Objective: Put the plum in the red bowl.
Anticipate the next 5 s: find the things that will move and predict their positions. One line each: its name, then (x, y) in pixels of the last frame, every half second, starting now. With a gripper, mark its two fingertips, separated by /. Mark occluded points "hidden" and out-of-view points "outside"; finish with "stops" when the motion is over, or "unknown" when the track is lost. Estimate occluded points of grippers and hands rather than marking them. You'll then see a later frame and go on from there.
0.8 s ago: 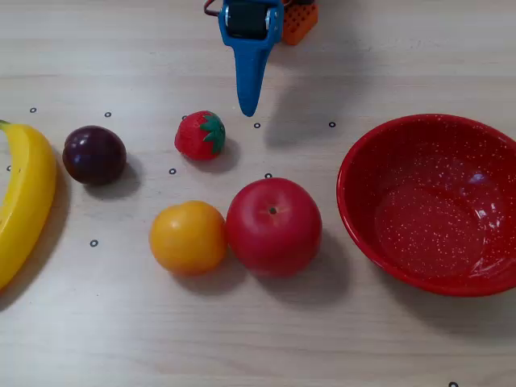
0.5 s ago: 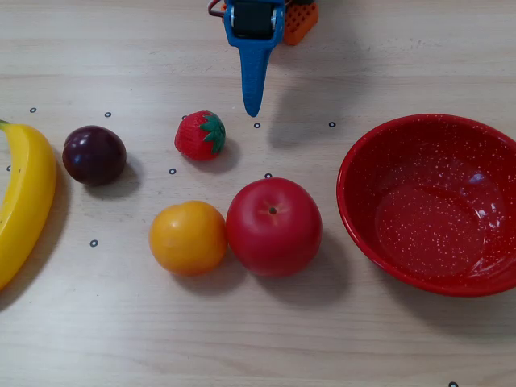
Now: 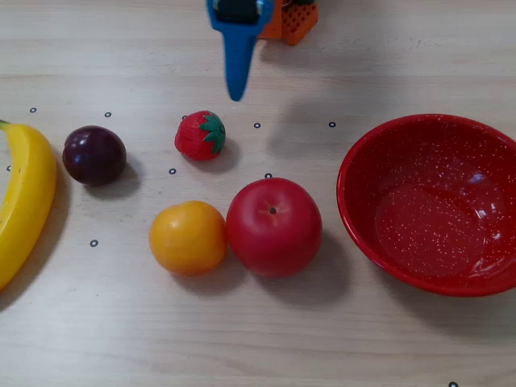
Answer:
dark purple plum: (94, 156) (94, 156) (94, 156) (94, 156) (94, 156) (94, 156) (93, 161) (90, 165) (84, 144) (73, 119) (199, 138)
blue robot gripper: (236, 100)/(237, 97) (165, 66)/(170, 64) (101, 103)/(103, 99) (82, 137)/(89, 101) (85, 168)/(97, 107) (96, 189)/(107, 128) (92, 196)/(100, 138) (88, 198)/(93, 143) (82, 177)/(86, 125) (77, 153)/(77, 109) (216, 169)/(188, 128)

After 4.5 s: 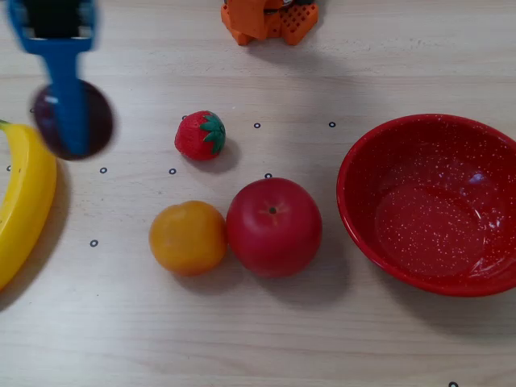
dark purple plum: (73, 119) (199, 138) (324, 157) (429, 175) (452, 186) (474, 201) (479, 210) (479, 212) (481, 219) (480, 218) (476, 207)
blue robot gripper: (77, 153)/(77, 109) (216, 169)/(188, 128) (356, 184)/(299, 147) (458, 190)/(386, 159) (413, 156)/(376, 141) (358, 110)/(351, 108) (285, 71)/(284, 69) (245, 69)/(246, 65) (239, 95)/(240, 91) (243, 110)/(244, 107) (246, 111)/(247, 108)

